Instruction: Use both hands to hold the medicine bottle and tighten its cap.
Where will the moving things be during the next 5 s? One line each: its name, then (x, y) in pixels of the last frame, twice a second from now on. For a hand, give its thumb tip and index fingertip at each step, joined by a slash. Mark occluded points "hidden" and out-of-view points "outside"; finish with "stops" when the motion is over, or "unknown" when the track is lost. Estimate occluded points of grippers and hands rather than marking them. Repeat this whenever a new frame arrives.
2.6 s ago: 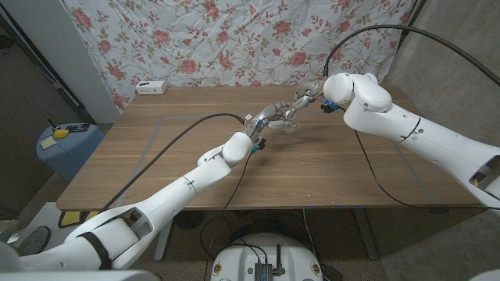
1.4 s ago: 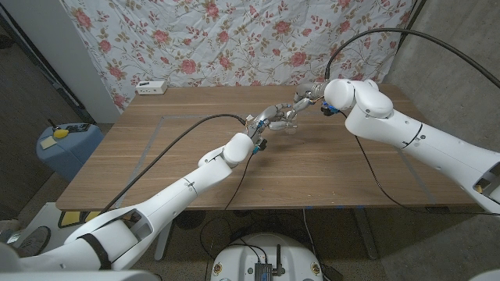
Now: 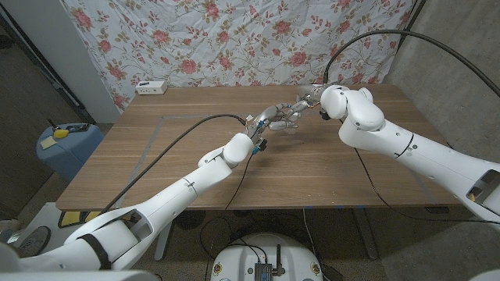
right hand: (285, 115)/(298, 115) (284, 114)/(298, 116) (283, 114)/(297, 114) (283, 113)/(295, 113) stops

